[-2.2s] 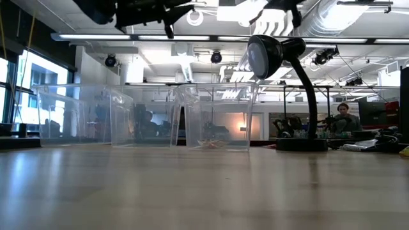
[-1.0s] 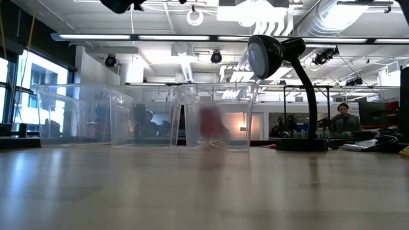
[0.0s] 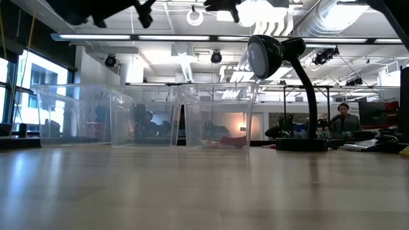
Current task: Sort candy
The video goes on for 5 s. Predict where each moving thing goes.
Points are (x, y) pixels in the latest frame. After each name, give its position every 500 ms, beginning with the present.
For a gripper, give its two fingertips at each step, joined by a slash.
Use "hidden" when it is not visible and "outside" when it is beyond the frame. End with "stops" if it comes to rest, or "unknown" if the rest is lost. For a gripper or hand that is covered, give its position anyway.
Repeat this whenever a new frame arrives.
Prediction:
small red candy bar: (234, 141) (234, 141) (234, 141) (234, 141) (234, 141) (234, 141) (233, 142) (232, 142) (228, 128) (211, 97) (177, 109)
robot's right gripper: (203, 5)/(204, 10) (209, 58)/(212, 63) (223, 107)/(225, 107) (233, 140)/(234, 139) (235, 146)/(235, 145) (236, 135)/(236, 135) (226, 136)/(229, 135) (226, 148)/(231, 147) (234, 133)/(234, 133) (208, 95)/(208, 95) (159, 64)/(160, 64)

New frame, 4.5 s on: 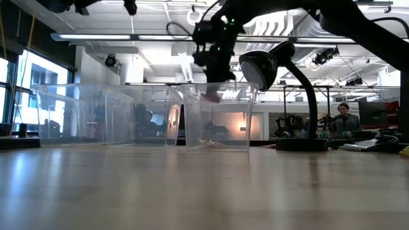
small red candy bar: (211, 97) (177, 109) (157, 126) (157, 141) stops
robot's right gripper: (208, 95)/(208, 95) (159, 64)/(160, 64) (155, 58)/(164, 68) (217, 54)/(228, 59) (268, 98)/(281, 100) (284, 136)/(299, 137) (276, 148)/(290, 147) (285, 152)/(285, 152) (280, 127)/(280, 127) (280, 131)/(286, 131) (279, 145)/(294, 145)

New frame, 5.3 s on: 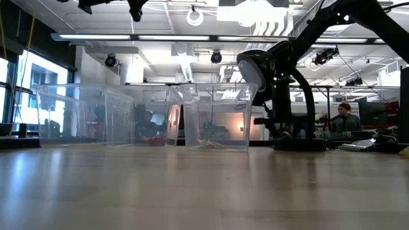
red candy packet: (280, 146) (291, 135) hidden hidden hidden hidden hidden hidden hidden (109, 97) (99, 135)
robot's left gripper: outside outside outside outside outside outside outside outside (142, 51)/(142, 51) (102, 97)/(104, 96) (106, 81)/(114, 78)
robot's right gripper: (281, 151)/(294, 150) (289, 135)/(290, 135) (264, 87)/(264, 87) (211, 21)/(211, 21) outside outside outside outside outside outside/(208, 2) outside/(211, 3)

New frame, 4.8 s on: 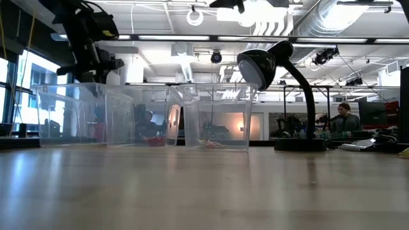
robot's left gripper: (98, 94)/(105, 94) (134, 31)/(139, 19) (78, 31)/(72, 11) outside outside outside outside outside outside outside (97, 10)/(97, 10)
robot's right gripper: outside/(209, 6) outside/(210, 2) outside outside outside outside outside outside outside outside outside

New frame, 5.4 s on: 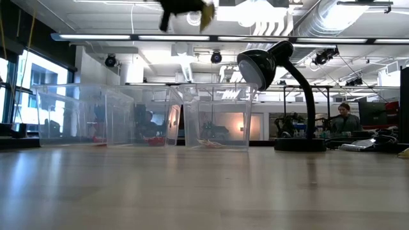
yellow candy packet: (206, 16) (217, 70) (228, 124) (233, 145) stops
small red candy bar: hidden hidden hidden hidden hidden hidden hidden hidden (121, 16) (146, 62) (153, 127)
robot's left gripper: (208, 11)/(208, 11) (215, 57)/(219, 52) (160, 21)/outside outside outside outside outside outside (107, 18)/(107, 18) (155, 60)/(156, 60) (154, 82)/(157, 83)

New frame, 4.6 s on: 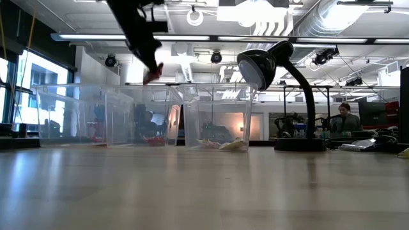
small red candy bar: (153, 74) (153, 141) stops
red candy packet: hidden hidden hidden hidden hidden hidden hidden (96, 23) (95, 76) (89, 133) (81, 141)
robot's left gripper: (156, 72)/(157, 72) (149, 73)/(153, 74) (41, 27)/(27, 2) outside outside outside outside (103, 18)/(103, 18) (102, 71)/(103, 71) (107, 73)/(113, 74) outside

